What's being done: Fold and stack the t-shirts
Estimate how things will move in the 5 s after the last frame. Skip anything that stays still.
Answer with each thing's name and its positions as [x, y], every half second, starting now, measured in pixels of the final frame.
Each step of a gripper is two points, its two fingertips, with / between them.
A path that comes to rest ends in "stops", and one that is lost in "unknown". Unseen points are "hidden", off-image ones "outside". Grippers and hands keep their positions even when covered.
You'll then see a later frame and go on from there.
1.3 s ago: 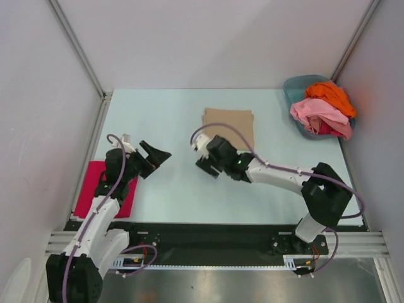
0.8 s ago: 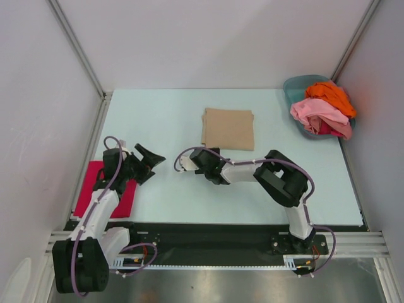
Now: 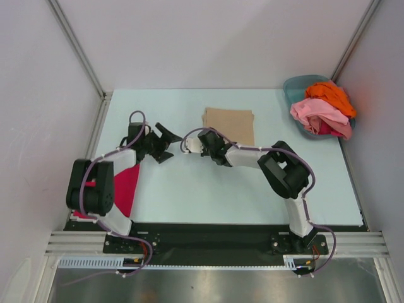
folded tan t-shirt: [229, 129] [229, 129] [229, 129] [218, 136] [191, 142] [156, 149] [132, 148] [123, 149] [116, 156] [122, 142] [136, 133]
robot's left gripper: [173, 154]/[182, 139] [198, 137]/[205, 122] [210, 129]/[215, 114] [207, 128]/[207, 128] [172, 123]/[172, 123] [134, 129]/[134, 129] [115, 124]/[115, 124] [104, 127]/[104, 127] [96, 134]/[96, 134] [107, 126]/[107, 126] [125, 114]/[125, 114]
robot's right gripper: [218, 141]/[218, 141] [222, 135]/[222, 135] [223, 133]/[223, 133] [227, 147]/[236, 136] [235, 149]/[249, 138] [234, 157]/[248, 145] [233, 159]/[247, 148] [235, 163]/[248, 151] [234, 164]/[248, 152] [235, 167]/[248, 155] [237, 167]/[251, 156]

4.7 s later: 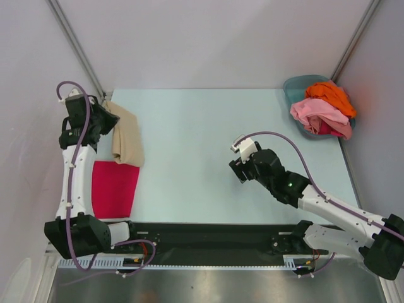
folded tan t-shirt: [126, 134] [137, 134] [131, 139] [123, 149] [119, 157] [117, 161] [115, 163] [112, 170] [110, 177] [108, 183] [102, 184]
robot's left gripper: [117, 118]/[117, 118] [127, 115]/[127, 115] [120, 120]/[120, 120] [105, 132]/[105, 132] [96, 141]/[96, 141] [90, 150]/[90, 150] [86, 152]/[86, 152] [84, 159]/[84, 159] [82, 184]/[82, 184] [81, 193]/[85, 170] [154, 171]/[169, 161]
robot's right gripper: [235, 167]/[249, 155] [240, 166]/[254, 155] [241, 166]/[255, 155] [240, 167]/[254, 156] [238, 169]/[252, 158] [238, 170]/[251, 158] [236, 171]/[249, 160] [236, 171]/[249, 160] [235, 173]/[247, 161] [233, 174]/[245, 162] [228, 185]/[245, 178]

